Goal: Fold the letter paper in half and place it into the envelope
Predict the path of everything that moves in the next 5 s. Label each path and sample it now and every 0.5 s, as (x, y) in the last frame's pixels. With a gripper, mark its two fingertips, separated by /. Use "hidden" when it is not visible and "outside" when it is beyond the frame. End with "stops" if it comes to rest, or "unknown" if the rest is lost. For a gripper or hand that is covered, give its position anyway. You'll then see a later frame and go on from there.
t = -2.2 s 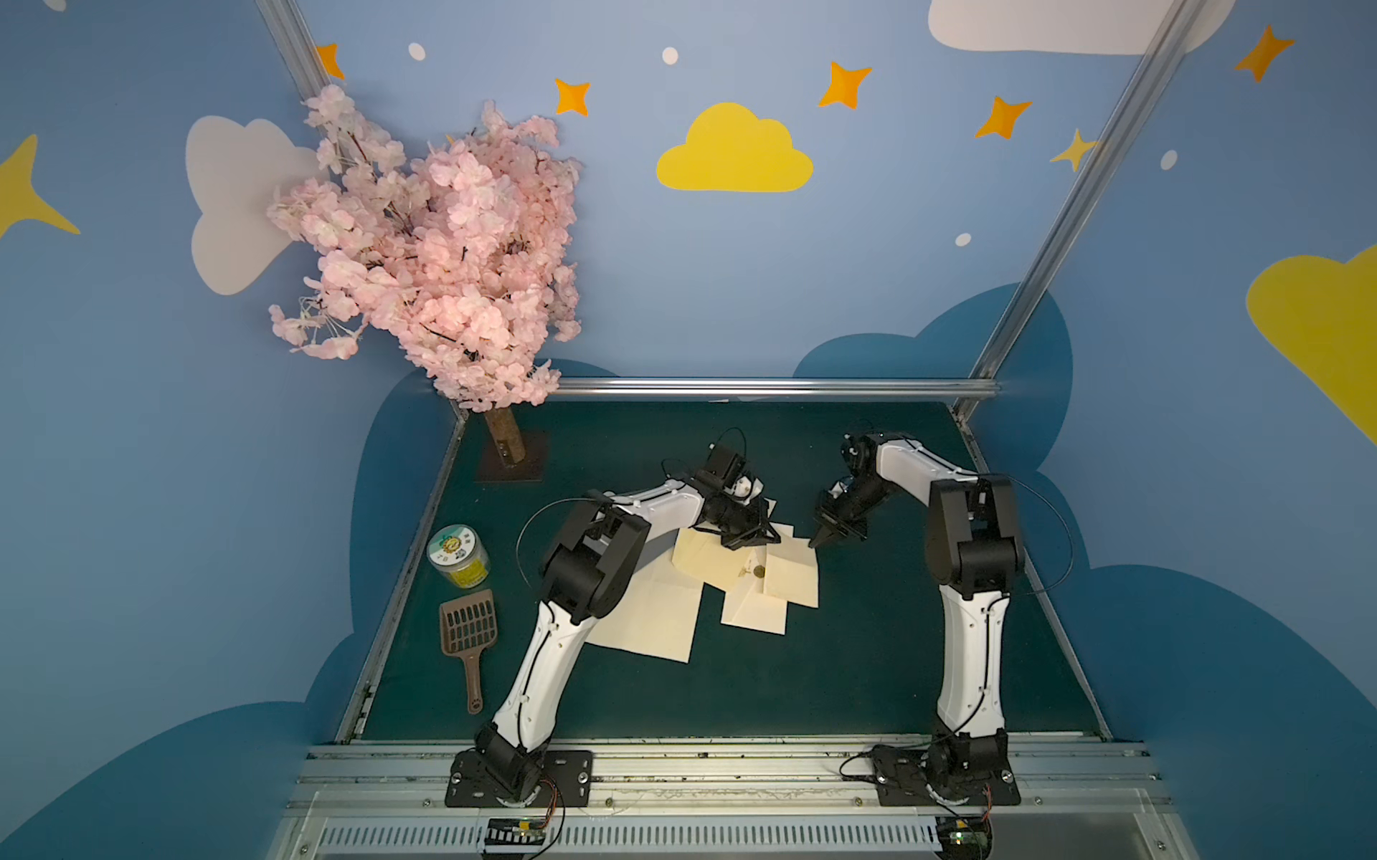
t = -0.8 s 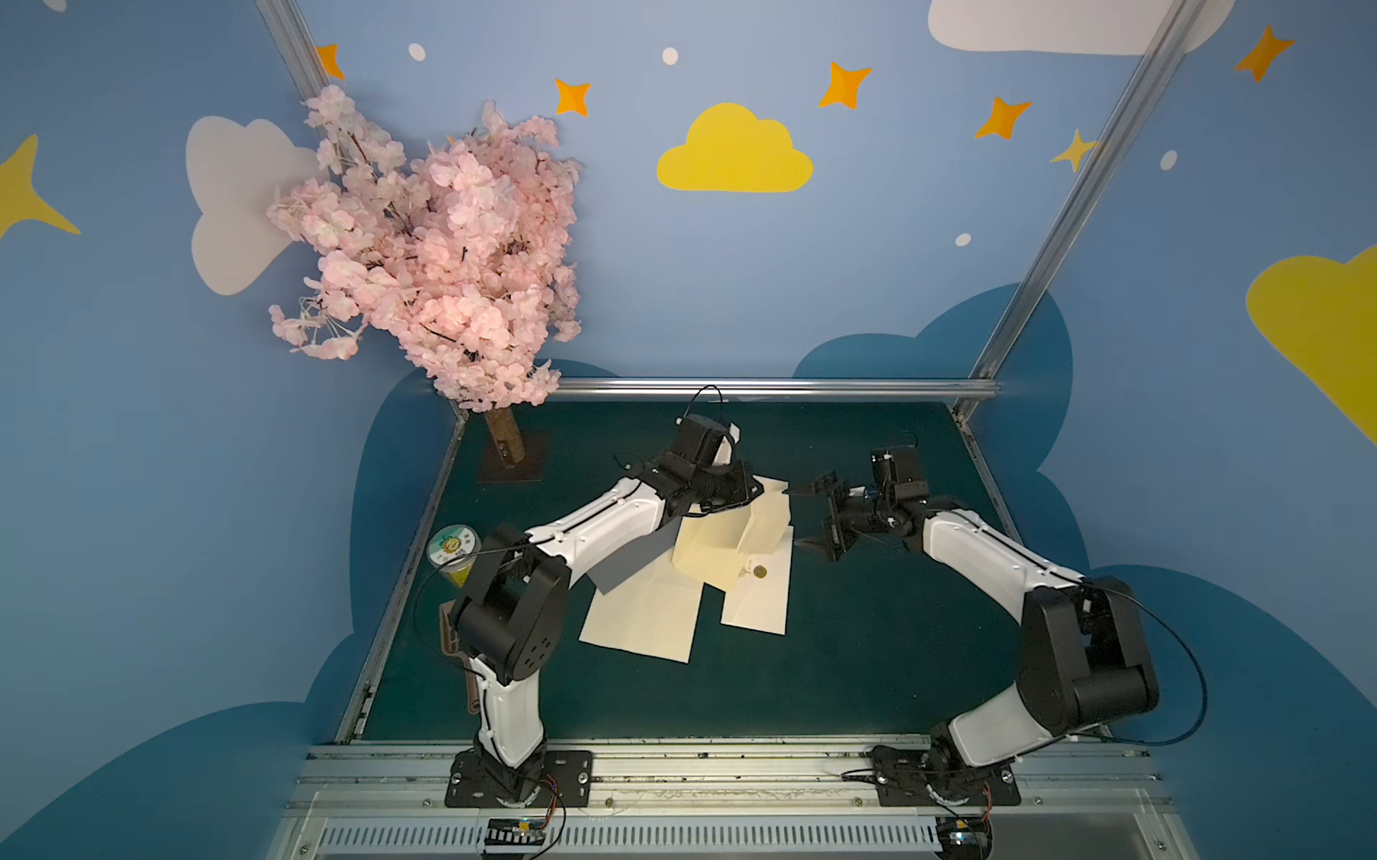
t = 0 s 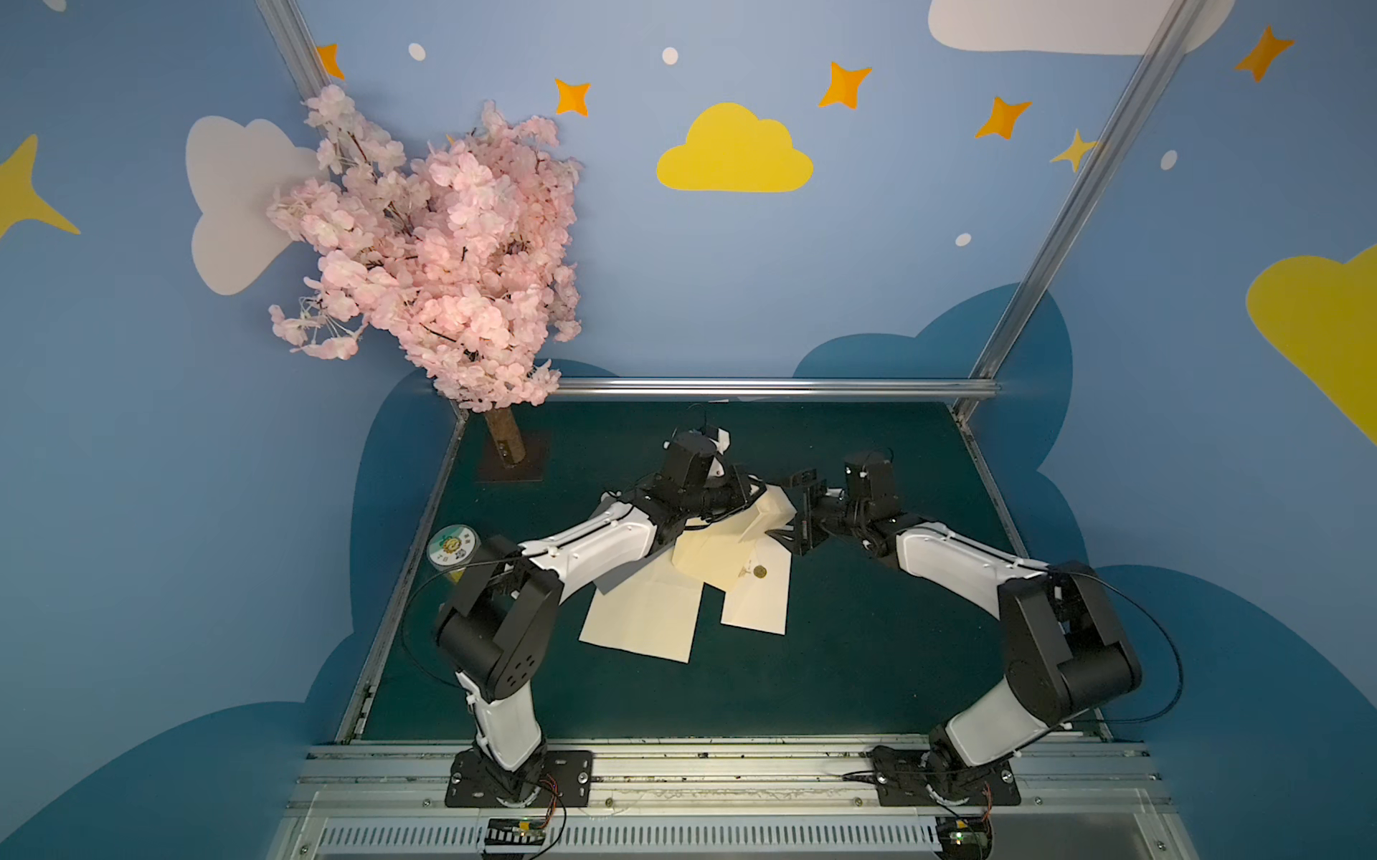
cream letter paper: (764, 512) (763, 509) (762, 506) (765, 496) stops
robot's left gripper: (763, 485)/(763, 485) (758, 492)/(758, 492) (752, 493)/(753, 492) (718, 486)/(757, 463) (728, 517)/(758, 483) (755, 488)/(763, 474) (758, 480)/(758, 480) (763, 493)/(763, 492) (764, 476)/(764, 476) (753, 488)/(759, 482) (719, 518)/(751, 489)
robot's right gripper: (765, 483)/(767, 529) (768, 485)/(767, 516) (770, 494)/(770, 508) (780, 495)/(780, 495) (781, 474)/(781, 474) (778, 470)/(778, 470) (775, 458)/(777, 487) (765, 473)/(766, 491) (762, 466)/(762, 475) (766, 479)/(766, 479) (768, 468)/(768, 468)

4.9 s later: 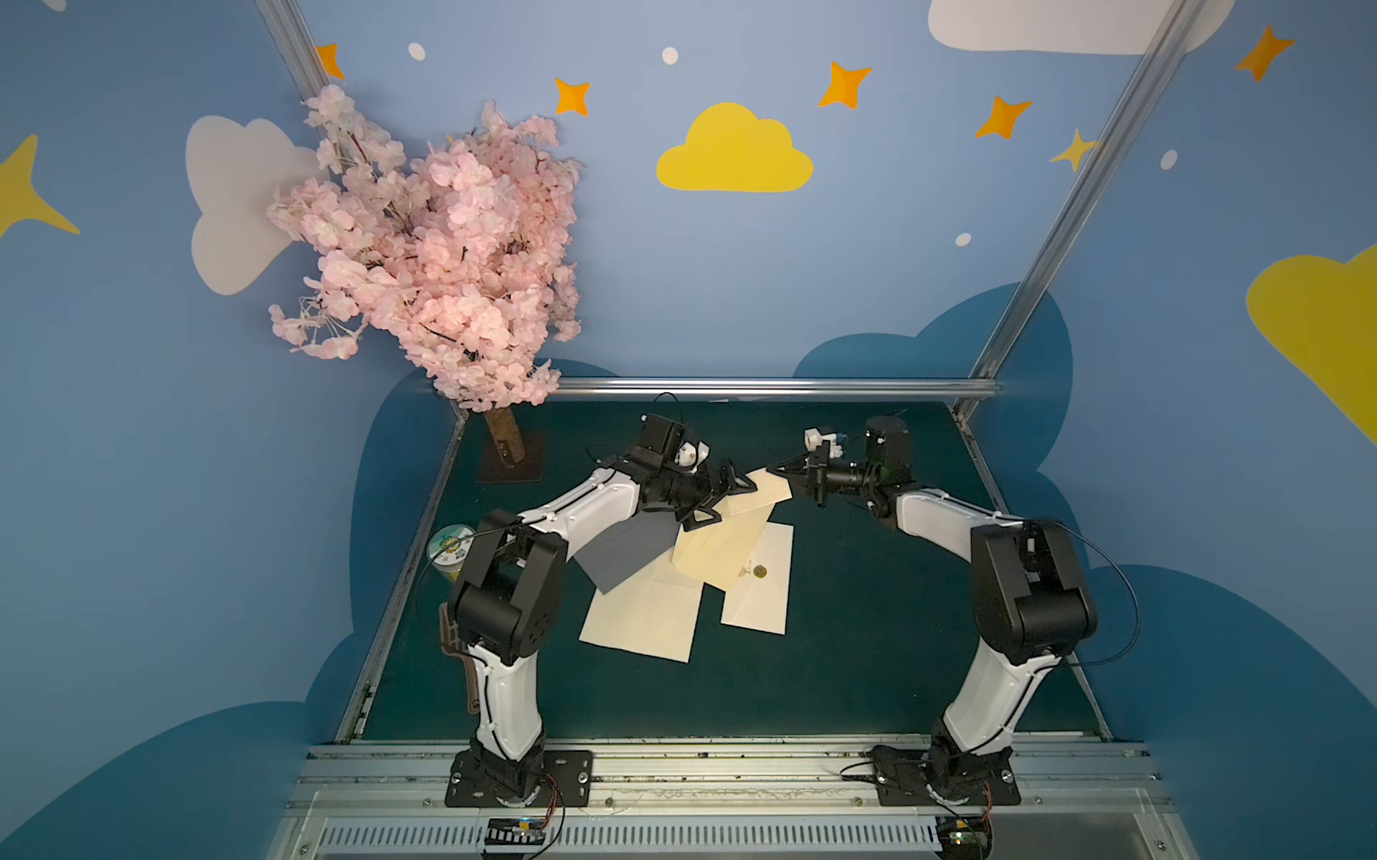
cream letter paper: (762, 488) (755, 488) (747, 487) (748, 481) (742, 501) (740, 508) (734, 512) (734, 498) (731, 486) stops
robot's left gripper: (722, 514)/(754, 487) (714, 517)/(739, 480) (730, 479)/(738, 459) (741, 463)/(741, 463) (741, 483)/(742, 483) (742, 489)/(742, 488) (739, 493)/(749, 480) (732, 486)/(741, 472) (735, 470)/(735, 470) (740, 463)/(741, 463) (746, 470)/(747, 470)
robot's right gripper: (768, 470)/(768, 470) (767, 473)/(767, 473) (764, 478)/(764, 478) (754, 457)/(758, 482) (758, 483)/(762, 501) (753, 497)/(754, 509) (745, 503)/(745, 503) (742, 493)/(742, 493) stops

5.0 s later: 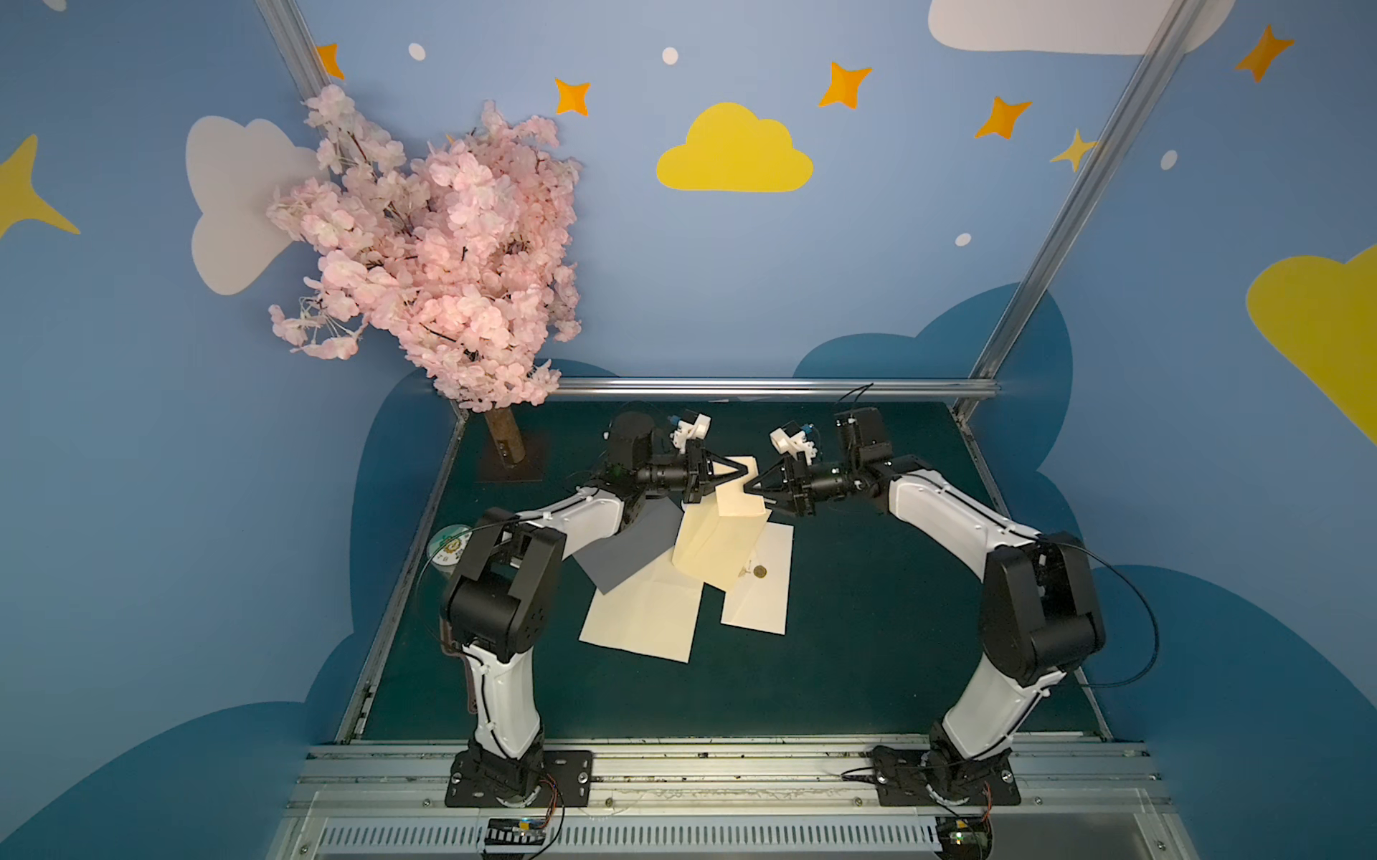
cream letter paper: (738, 486) (744, 492) (746, 494) (749, 497) (749, 499) (753, 503) (762, 507) (769, 511) (773, 511) stops
robot's left gripper: (746, 470)/(747, 470) (754, 476)/(754, 476) (755, 479)/(755, 478) (758, 480)/(758, 480) (757, 482)/(757, 482) (749, 496)/(759, 472) (688, 497)/(718, 473) (673, 502)/(709, 491) (677, 517)/(705, 508) (691, 503)/(704, 499) (702, 503)/(702, 503)
robot's right gripper: (745, 490)/(750, 500) (742, 483)/(743, 489) (743, 488)/(744, 493) (738, 500)/(740, 506) (746, 497)/(748, 502) (750, 501)/(750, 501) (760, 507)/(760, 507) (766, 512)/(766, 512) stops

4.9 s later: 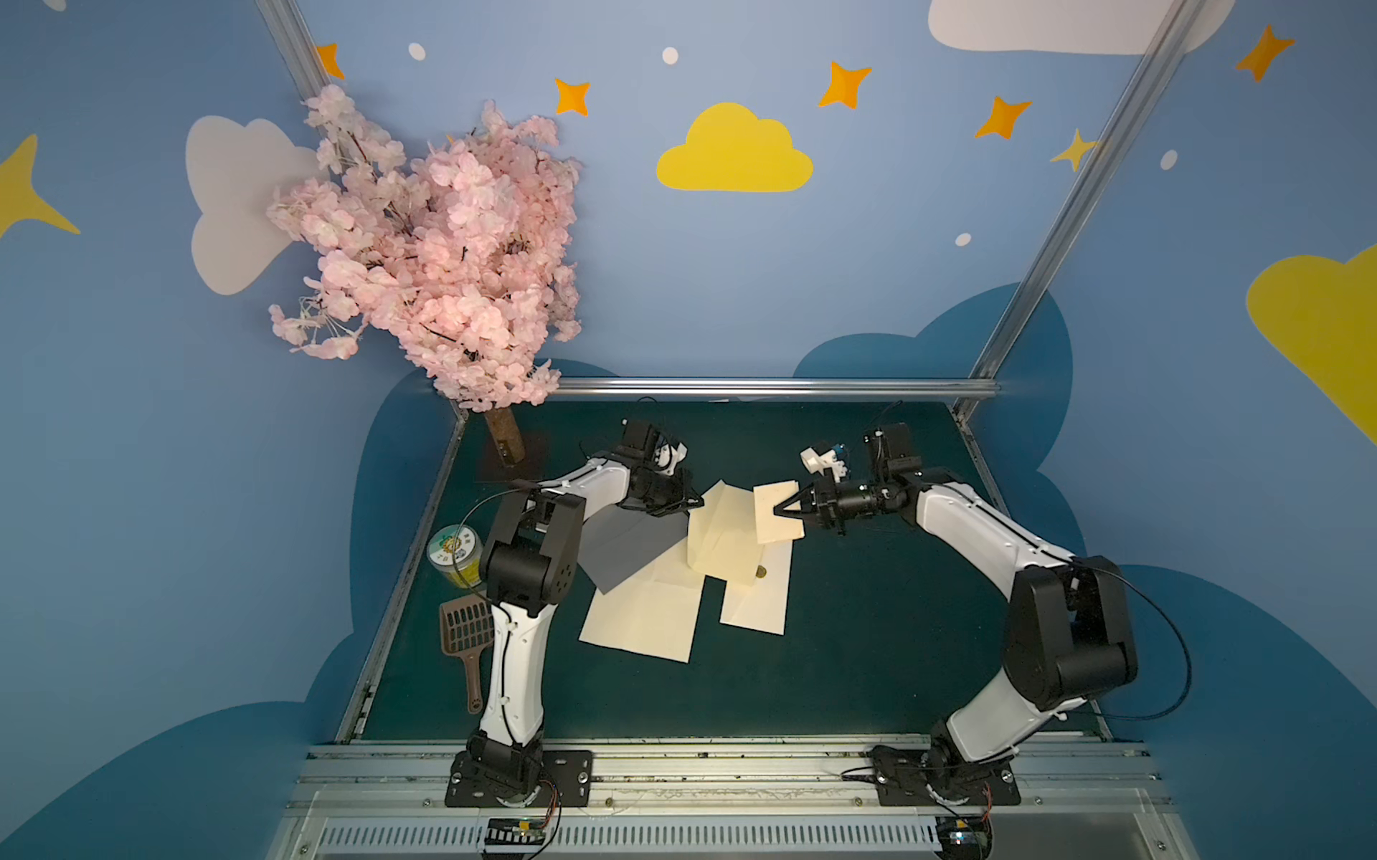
cream letter paper: (779, 512) (781, 501) (768, 516) (754, 522) (744, 522) (738, 522) (735, 521) (734, 520) hidden hidden hidden
robot's left gripper: (701, 502)/(702, 502) (709, 491)/(709, 491) (720, 496)/(721, 496) (730, 503)/(730, 503) (747, 499)/(747, 499) (743, 502)/(743, 502) (750, 492)/(750, 492) (753, 487)/(753, 487) (745, 484)/(745, 484) (730, 481)/(730, 481) (729, 476)/(729, 476)
robot's right gripper: (776, 512)/(776, 512) (779, 500)/(779, 500) (770, 514)/(770, 514) (757, 516)/(757, 516) (742, 507)/(742, 507) (738, 511)/(738, 511) (734, 513)/(734, 513) (727, 523)/(727, 523) (732, 515)/(739, 524) (740, 505)/(764, 528) (742, 502)/(773, 527)

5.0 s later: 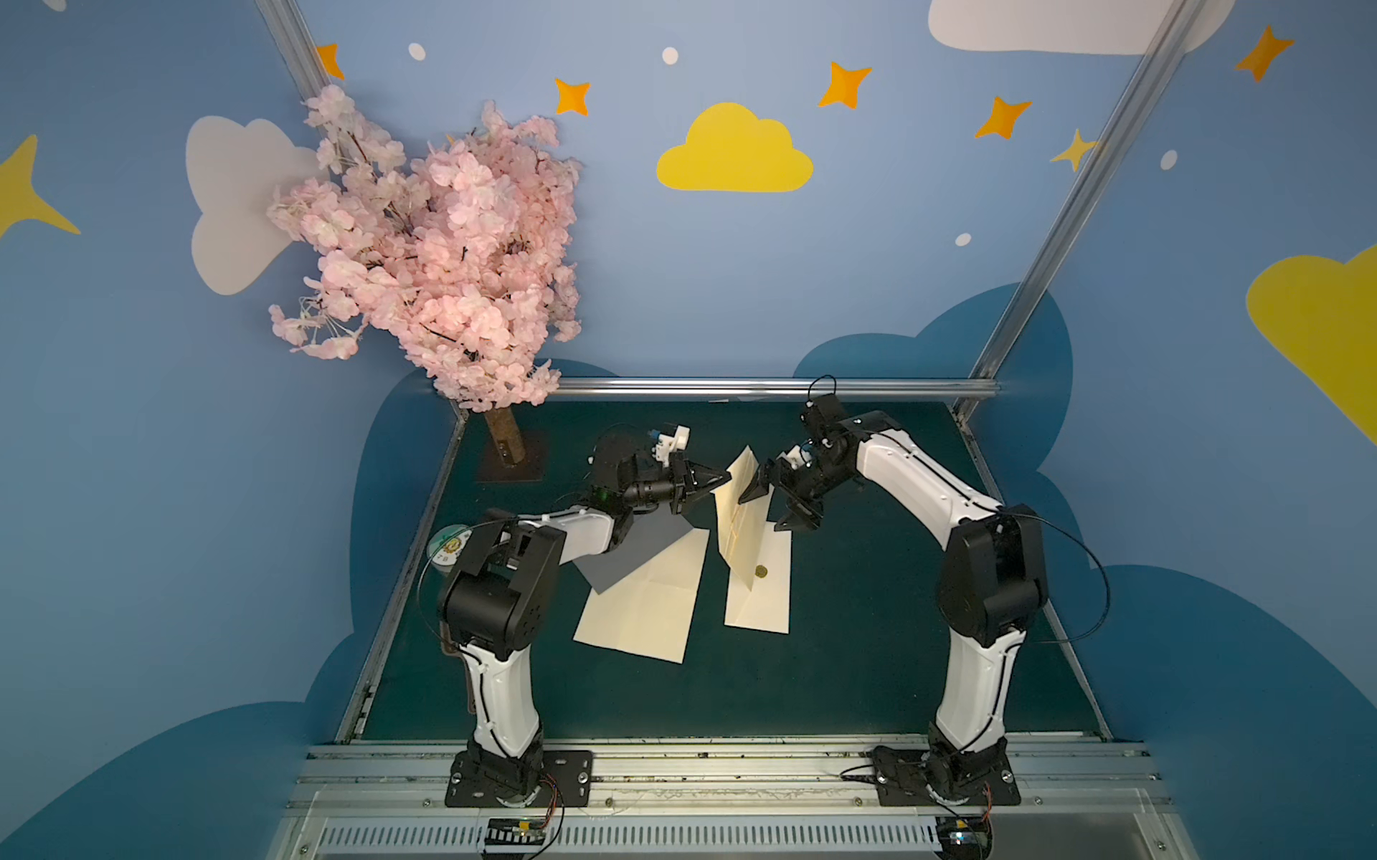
pale yellow envelope: (742, 516) (740, 514) (742, 512) (775, 512) (805, 528) (804, 542) (803, 548) stops
robot's left gripper: (729, 476)/(729, 476) (731, 476)/(731, 476) (732, 477)/(732, 477) (764, 472)/(764, 471) (791, 485)/(791, 485) (780, 510)/(782, 508) (762, 515)/(774, 502) (737, 511)/(738, 511) (756, 528)/(756, 528) (785, 529)/(785, 529) (807, 552)/(807, 552)
robot's right gripper: (742, 501)/(773, 526) (738, 507)/(771, 530) (741, 519)/(777, 539) (781, 501)/(814, 524) (822, 521)/(856, 547) (823, 529)/(853, 552) (829, 544)/(829, 544) stops

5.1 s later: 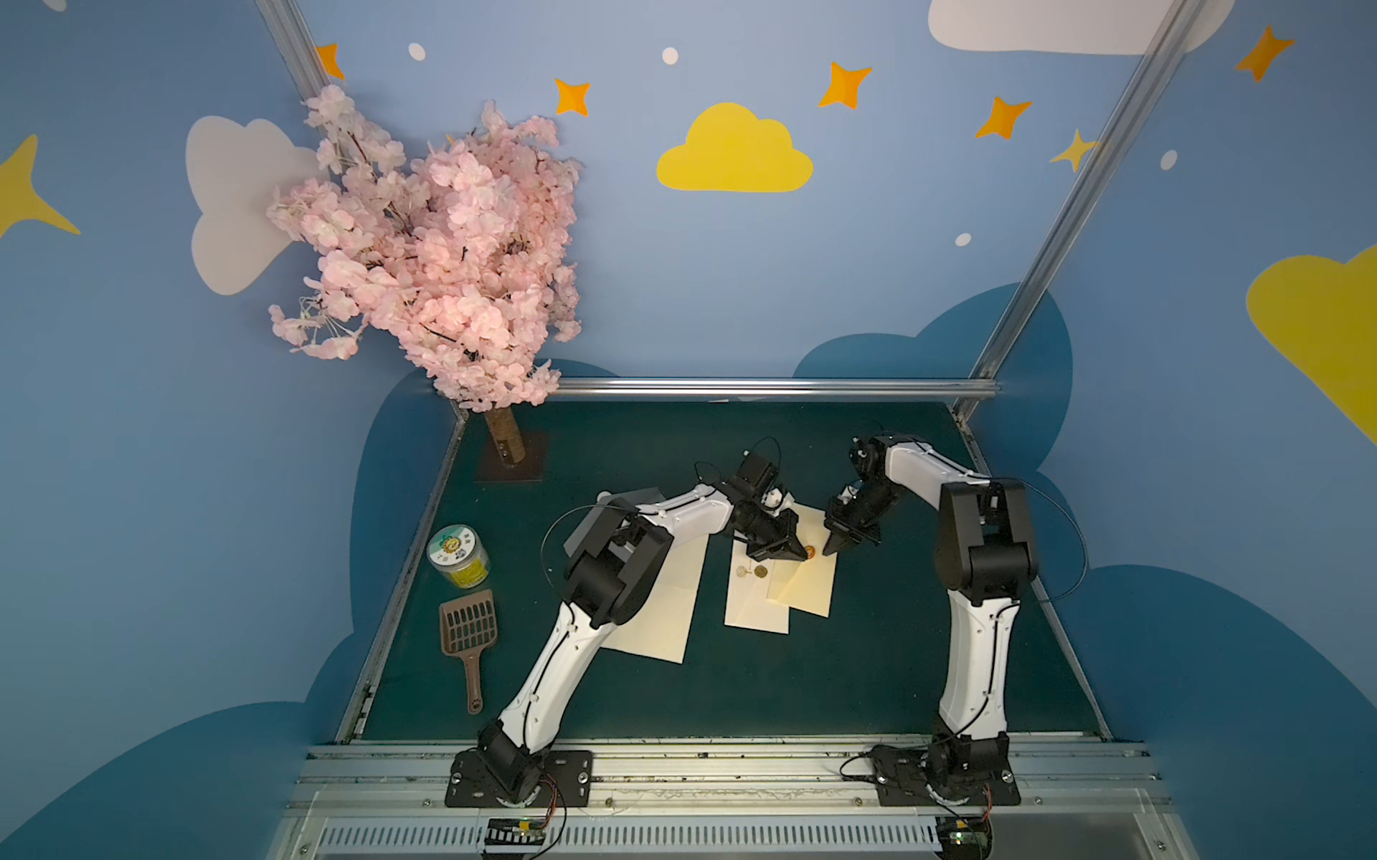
robot's left gripper: (805, 555)/(805, 555) (802, 560)/(802, 560) (800, 562)/(801, 562) (800, 562)/(800, 562) (800, 561)/(800, 561) (798, 560)/(798, 560) (798, 559)/(798, 559) (798, 559)/(798, 559) (795, 558)/(795, 558) (721, 490)/(738, 484) (646, 552)/(689, 537)
robot's right gripper: (825, 554)/(825, 554) (818, 549)/(818, 549) (808, 556)/(808, 556) (810, 556)/(810, 556) (811, 558)/(811, 558) (803, 567)/(803, 567) (821, 553)/(821, 553) (817, 557)/(817, 557) (807, 565)/(807, 565) (795, 548)/(814, 554) (717, 554)/(756, 569)

